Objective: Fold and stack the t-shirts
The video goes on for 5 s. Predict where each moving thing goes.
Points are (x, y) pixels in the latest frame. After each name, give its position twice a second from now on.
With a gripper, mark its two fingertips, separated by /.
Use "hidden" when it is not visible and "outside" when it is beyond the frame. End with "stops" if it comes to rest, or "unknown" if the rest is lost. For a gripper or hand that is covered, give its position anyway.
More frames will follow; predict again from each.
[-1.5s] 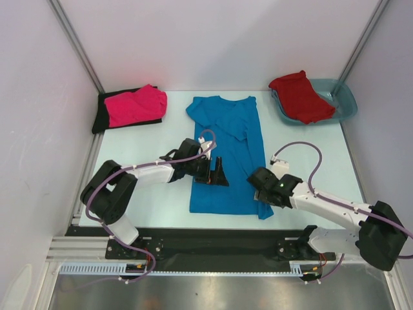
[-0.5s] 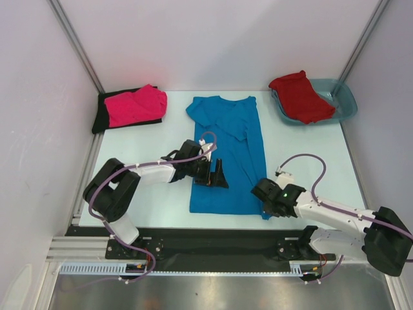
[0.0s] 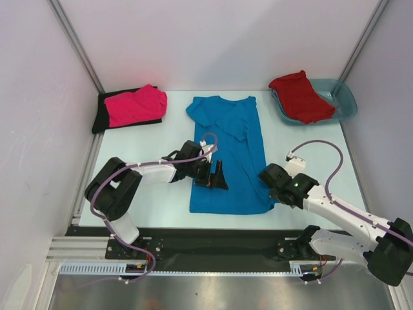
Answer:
robot's left gripper: (213, 187)/(228, 188) (213, 188)/(227, 190) (217, 191)/(230, 193) (250, 180)/(257, 178) (266, 187)/(270, 181) (266, 183)/(270, 178) (269, 188)/(274, 183) (266, 184)/(274, 182) (264, 188)/(274, 185) (269, 185)/(280, 182) (268, 186)/(278, 183)
robot's right gripper: (278, 192)/(278, 192) (285, 199)/(285, 199) (282, 198)/(282, 198) (282, 197)/(282, 197) (283, 196)/(283, 196) (282, 196)/(282, 196) (282, 196)/(282, 196) (282, 196)/(282, 196) (279, 196)/(279, 196) (268, 198)/(268, 198) (259, 207)/(259, 207)

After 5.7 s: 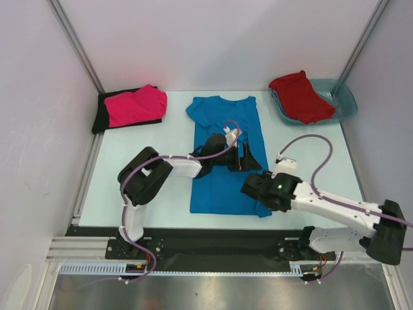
robot's left gripper: (250, 170)/(262, 169) (252, 172)/(264, 170) (252, 169)/(264, 166) (250, 163)/(260, 156) (251, 162)/(260, 155) (251, 163)/(260, 156) (251, 163)/(260, 156) (250, 164)/(260, 156) (250, 163)/(259, 155) (237, 135)/(248, 130) (206, 109)/(218, 102)
robot's right gripper: (266, 192)/(282, 197) (269, 177)/(282, 180) (263, 176)/(269, 177) (262, 176)/(268, 177) (259, 174)/(266, 174) (261, 177)/(264, 177) (262, 175)/(262, 175) (256, 177)/(256, 177) (246, 179)/(257, 178) (264, 141)/(278, 144) (243, 115)/(256, 117)

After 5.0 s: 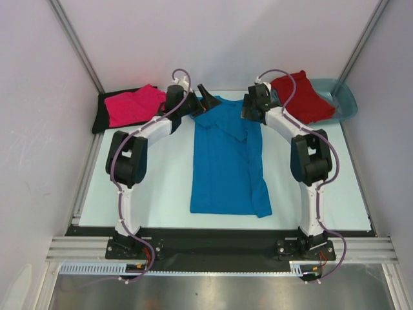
robot's left gripper: (208, 109)/(220, 102) (191, 107)/(203, 98) (181, 110)/(196, 101) (186, 113)/(193, 108) (193, 107)/(193, 107) (210, 96)/(210, 96) (225, 109)/(225, 109) (227, 106)/(233, 96) (212, 111)/(225, 103) (198, 101)/(214, 96) (200, 117)/(212, 114)
robot's right gripper: (244, 116)/(257, 118) (232, 114)/(243, 115) (231, 117)/(243, 118) (235, 119)/(247, 120) (236, 122)/(248, 123) (242, 122)/(255, 124) (248, 120)/(261, 122) (249, 121)/(261, 123) (243, 119)/(255, 122) (227, 118)/(239, 119) (236, 122)/(248, 124)

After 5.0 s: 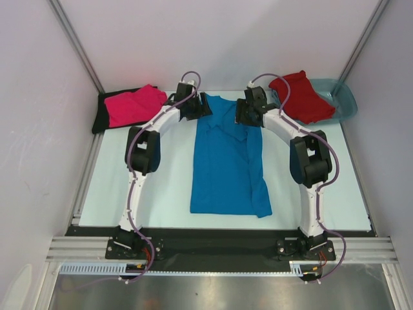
robot's left gripper: (200, 117)/(212, 114) (208, 121)/(216, 119) (207, 122)/(216, 119) (207, 123)/(213, 121) (212, 122)/(212, 122) (215, 116)/(215, 116) (221, 114)/(221, 114) (217, 127)/(232, 124) (215, 113)/(231, 111) (218, 125)/(232, 122) (236, 132)/(249, 129)
robot's right gripper: (236, 122)/(248, 124) (238, 123)/(250, 125) (239, 124)/(252, 125) (240, 124)/(252, 126) (241, 125)/(253, 127) (243, 127)/(255, 128) (246, 128)/(259, 129) (250, 126)/(262, 128) (250, 125)/(263, 127) (250, 126)/(263, 127) (252, 129)/(264, 131)

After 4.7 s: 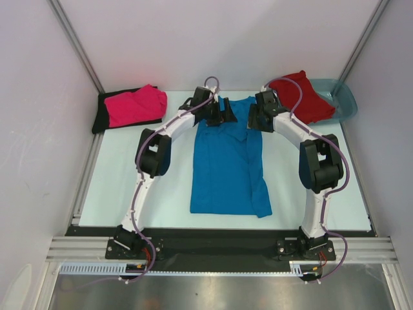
robot's left gripper: (223, 125)/(237, 121) (238, 131)/(251, 128) (203, 117)/(219, 114) (193, 171)/(209, 169) (191, 188)/(207, 186) (168, 179)/(186, 174) (168, 182)/(186, 178) (167, 184)/(185, 179) (167, 186)/(186, 181) (169, 188)/(187, 184) (170, 189)/(188, 185)
robot's right gripper: (251, 127)/(263, 129) (255, 129)/(267, 131) (266, 129)/(278, 132) (272, 162)/(285, 165) (249, 186)/(262, 188) (224, 187)/(232, 188) (210, 203)/(217, 204) (204, 206)/(209, 207) (206, 211)/(206, 211) (207, 213)/(207, 213) (207, 214)/(209, 214)

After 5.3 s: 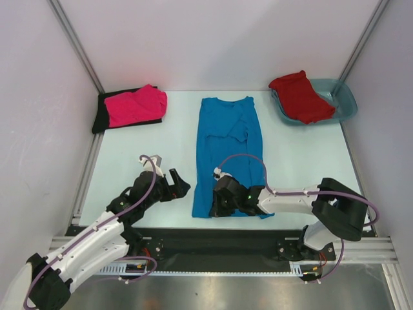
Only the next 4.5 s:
robot's left gripper: (171, 189)/(189, 185) (172, 189)/(190, 185) (172, 190)/(190, 187) (172, 191)/(190, 187) (172, 191)/(191, 188) (177, 181)/(196, 178) (170, 178)/(189, 173) stops
robot's right gripper: (210, 215)/(210, 215) (209, 209)/(209, 209) (210, 207)/(210, 207) (209, 215)/(218, 213) (231, 160)/(240, 161) (213, 137)/(218, 138) (207, 133)/(211, 135) (205, 136)/(210, 138) stops

